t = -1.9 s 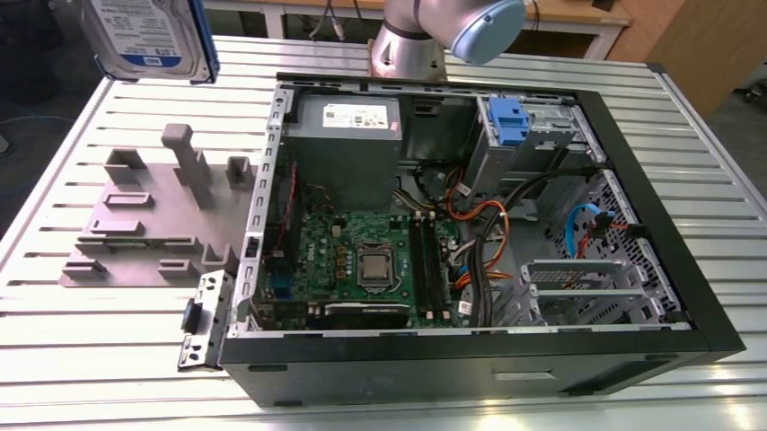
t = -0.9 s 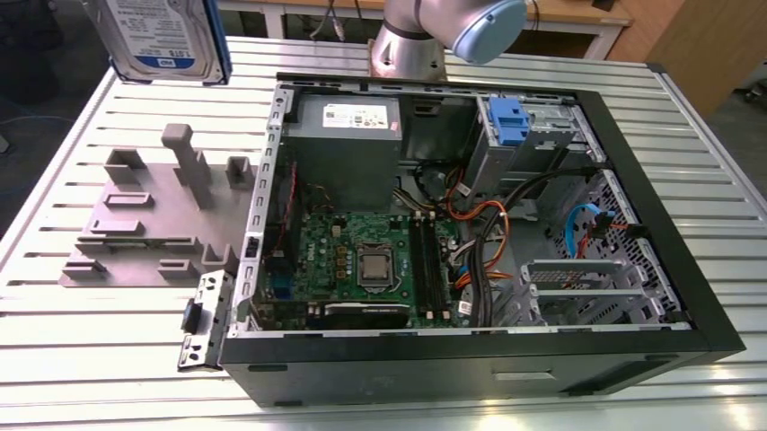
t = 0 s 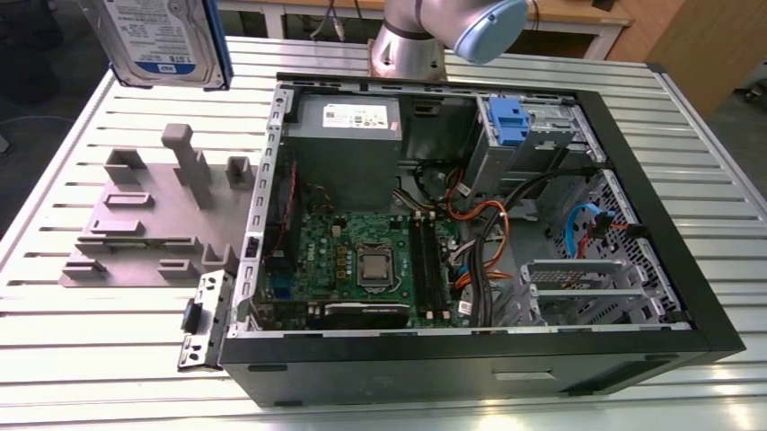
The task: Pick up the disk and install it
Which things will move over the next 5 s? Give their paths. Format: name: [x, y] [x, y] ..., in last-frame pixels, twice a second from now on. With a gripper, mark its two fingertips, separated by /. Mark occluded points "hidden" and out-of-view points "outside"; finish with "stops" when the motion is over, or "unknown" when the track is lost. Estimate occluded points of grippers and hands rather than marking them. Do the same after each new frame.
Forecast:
hard disk in blue caddy: [158, 20] [162, 22] [167, 23] [171, 24] [175, 25] [183, 27] [190, 30] [193, 35] [199, 39] [208, 42] [216, 45]
gripper: outside outside outside outside outside outside outside outside outside outside outside/[155, 2]

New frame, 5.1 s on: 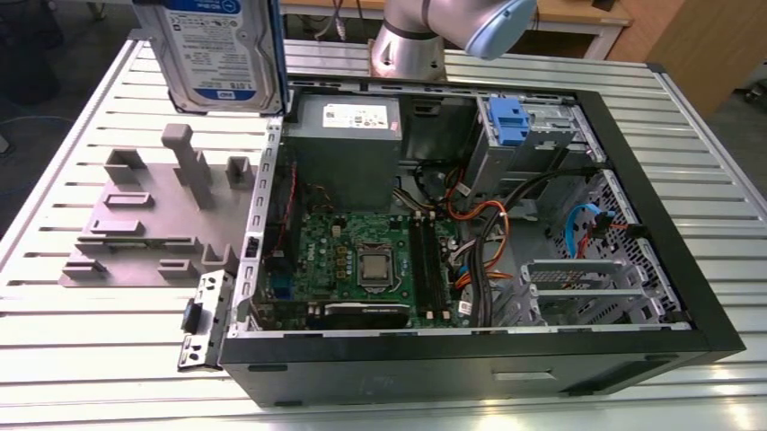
hard disk in blue caddy: [218, 46] [229, 47] [240, 49] [251, 50] [262, 51] [273, 53] [284, 55] [294, 56] [304, 56] [315, 57] [325, 58]
gripper: outside/[158, 3] outside/[171, 5] outside/[184, 8] outside/[197, 10] outside/[210, 11] outside/[223, 13] outside/[236, 15] outside/[248, 16] [264, 0]/[259, 17] [275, 1]/[271, 19] [286, 3]/[283, 20]

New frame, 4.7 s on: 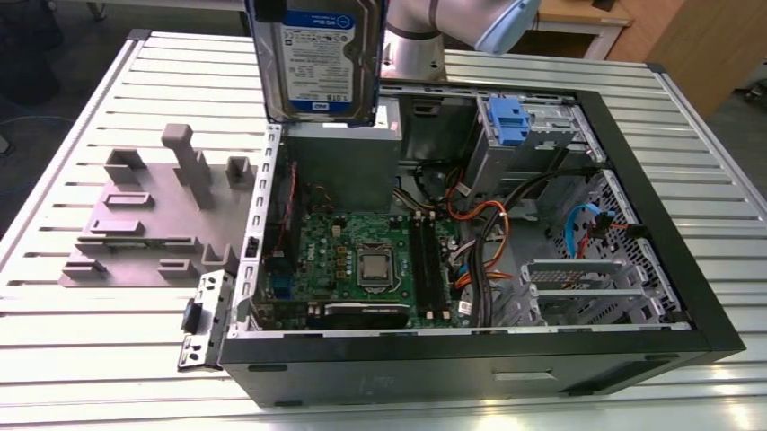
hard disk in blue caddy: [320, 57] [329, 58] [338, 59] [347, 60] [357, 61] [363, 62] [369, 63] [375, 63] [384, 65] [392, 67] [399, 69]
gripper: [279, 2]/[276, 19] [291, 3]/[288, 21] [301, 5]/[299, 22] [311, 6]/[309, 23] [320, 7]/[318, 24] [328, 8]/[326, 25] [332, 9]/[331, 27] [337, 11]/[336, 29] [347, 13]/[346, 30] [358, 15]/[357, 32] [362, 19]/[362, 36]

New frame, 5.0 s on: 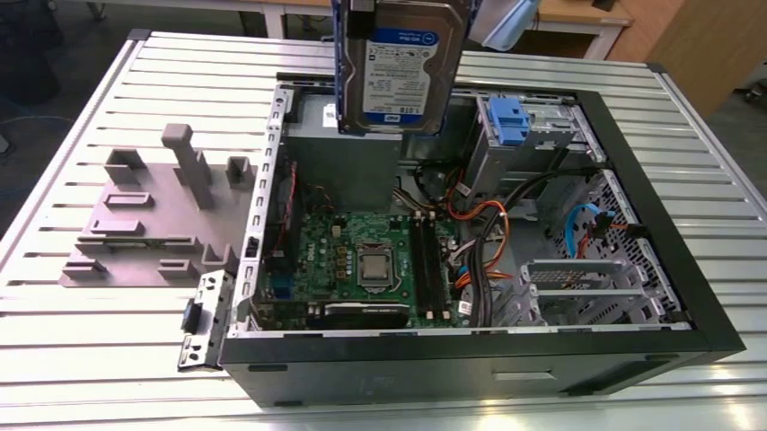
hard disk in blue caddy: [399, 69] [405, 71] [410, 73] [416, 75] [419, 76] [422, 77] [424, 78] [427, 79] [428, 83] [430, 89] [431, 94]
gripper: [362, 19]/[362, 36] [364, 24]/[364, 42] [369, 27]/[369, 45] [379, 28]/[379, 46] [388, 29]/[389, 47] [389, 30]/[390, 47] [389, 30]/[390, 47] [390, 32]/[390, 50] [391, 36]/[392, 54] [392, 41]/[393, 60] [393, 46]/[394, 66]

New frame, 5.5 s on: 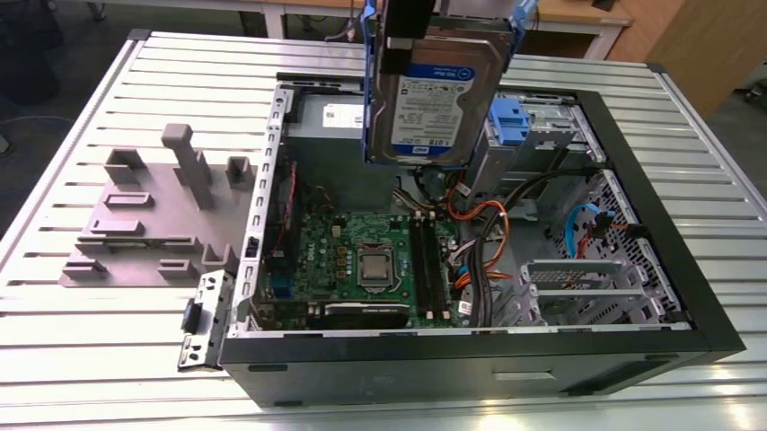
hard disk in blue caddy: [433, 98] [435, 103] [437, 107] [439, 112] [441, 117] [445, 122] [450, 129] [455, 135] [461, 141] [467, 146] [472, 150]
gripper: [394, 51]/[395, 71] [395, 56]/[396, 76] [397, 61]/[398, 82] [399, 66]/[400, 87] [402, 68]/[402, 90] [406, 74]/[407, 96] [411, 80]/[411, 103] [415, 87]/[416, 110] [420, 92]/[421, 116] [424, 97]/[425, 121] [428, 100]/[429, 125]

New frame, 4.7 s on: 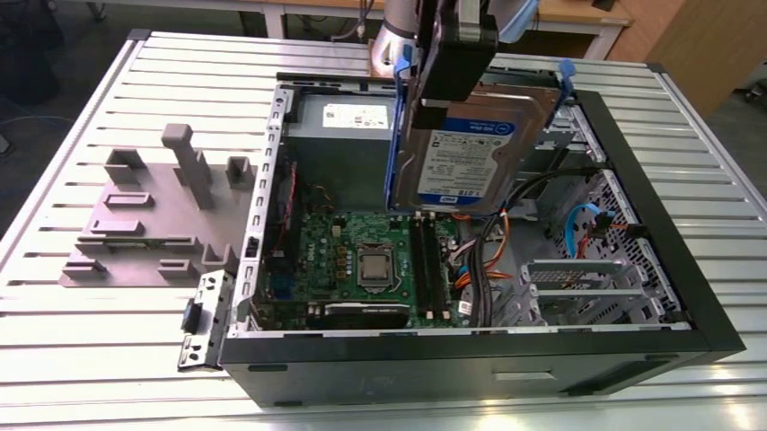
hard disk in blue caddy: [469, 147] [474, 151] [479, 154] [485, 156] [489, 157] [490, 158] [491, 160] [494, 166] [503, 172] [510, 177] [515, 180]
gripper: [425, 98]/[427, 123] [429, 102]/[431, 126] [434, 106]/[436, 130] [442, 108]/[444, 133] [446, 109]/[448, 134] [446, 109]/[448, 134] [447, 113]/[449, 138] [449, 120]/[452, 145] [457, 125]/[460, 150] [466, 128]/[470, 154] [472, 132]/[476, 157]

